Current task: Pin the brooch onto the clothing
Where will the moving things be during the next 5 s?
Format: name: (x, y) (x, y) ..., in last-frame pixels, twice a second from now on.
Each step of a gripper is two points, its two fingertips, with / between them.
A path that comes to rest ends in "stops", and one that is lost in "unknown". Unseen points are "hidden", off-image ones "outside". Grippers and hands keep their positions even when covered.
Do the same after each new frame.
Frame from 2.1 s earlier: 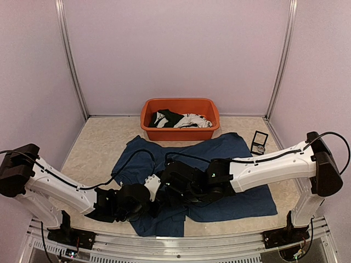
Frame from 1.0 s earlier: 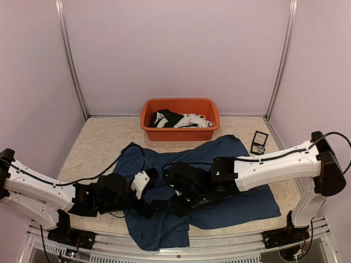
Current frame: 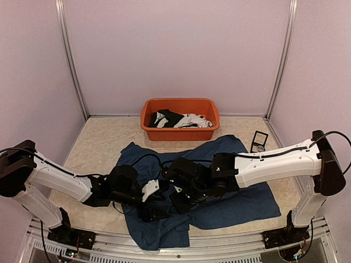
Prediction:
round brooch: hidden hidden hidden (177, 208) (177, 207) (177, 206) (177, 205) (177, 205) (177, 205) (175, 199) (173, 193)
robot's left gripper: (165, 199)/(168, 216) (168, 201)/(169, 214) (169, 198)/(169, 214) (168, 192)/(169, 205) (171, 194)/(169, 207) (172, 195)/(170, 208) (174, 199)/(171, 208) (174, 203)/(173, 207) (173, 205)/(173, 206) (171, 199)/(171, 200) (169, 195)/(169, 196)
robot's right gripper: (175, 204)/(175, 204) (175, 203)/(175, 203) (173, 201)/(173, 201) (176, 203)/(176, 203) (176, 203)/(176, 203) (176, 202)/(176, 202) (176, 201)/(176, 201) (174, 201)/(175, 201) (173, 201)/(175, 200) (177, 193)/(185, 184) (181, 192)/(186, 185)

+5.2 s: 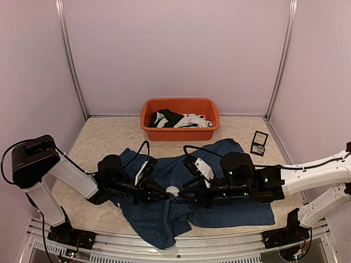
round brooch: (173, 191) (171, 191) (170, 191) (170, 189) (169, 188) (167, 191) (164, 189) stops
robot's left gripper: (169, 195)/(169, 196) (168, 196)/(168, 196) (168, 196)/(168, 197) (167, 186)/(164, 196) (166, 174)/(168, 192) (162, 179)/(163, 197) (163, 180)/(162, 194) (163, 181)/(161, 194) (164, 183)/(161, 193) (165, 184)/(162, 192) (165, 184)/(163, 190)
robot's right gripper: (179, 194)/(183, 187) (174, 198)/(176, 196) (174, 196)/(174, 196) (175, 194)/(175, 194) (171, 194)/(171, 194) (171, 196)/(171, 196) (168, 195)/(168, 195) stops

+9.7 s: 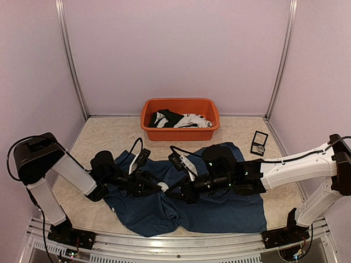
robot's left gripper: (164, 184)/(160, 189) (165, 183)/(161, 188) (165, 182)/(162, 187) (166, 180)/(164, 185) (163, 178)/(161, 183) (162, 179)/(159, 186) (161, 179)/(159, 185) (162, 179)/(160, 183) (162, 178)/(161, 182) (165, 180)/(164, 184) (163, 180)/(162, 185)

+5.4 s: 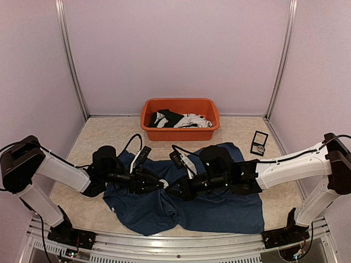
blue T-shirt: (184, 192) (184, 192) (184, 192) (184, 192) (183, 194) (183, 194) (183, 194) (182, 192) (182, 190) (182, 186) (182, 185)
round brooch: (163, 184) (163, 184) (161, 184) (161, 184) (152, 199) (152, 199) (154, 196) (154, 195) (155, 195) (154, 192) (154, 191)
robot's left gripper: (163, 181)/(163, 185) (164, 181)/(164, 185) (162, 180)/(161, 186) (150, 170)/(153, 179) (132, 162)/(143, 162) (129, 168)/(142, 165) (124, 172)/(134, 168) (123, 185)/(123, 185) (116, 172)/(116, 172) (119, 156)/(119, 156) (112, 153)/(123, 150)
robot's right gripper: (165, 191)/(165, 191) (166, 191)/(166, 191) (165, 191)/(165, 191) (164, 191)/(164, 191) (153, 207)/(155, 203) (162, 200)/(169, 190) (199, 173)/(209, 172) (209, 176)/(218, 177) (213, 173)/(222, 175) (213, 168)/(223, 170) (215, 161)/(231, 165)

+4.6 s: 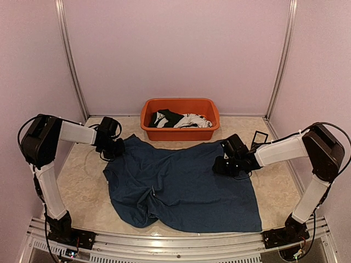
robot's left gripper: (120, 153)/(121, 153) (111, 147)/(126, 143) (122, 155)/(143, 155) (136, 163)/(156, 170) (140, 160)/(159, 168) stops
robot's right gripper: (214, 168)/(223, 170) (218, 152)/(234, 156) (250, 147)/(267, 156) (258, 149)/(273, 158) (258, 146)/(272, 154) (257, 144)/(271, 151) (258, 146)/(269, 151) (259, 145)/(267, 149) (259, 145)/(265, 149) (257, 145)/(266, 151) (256, 144)/(265, 149)

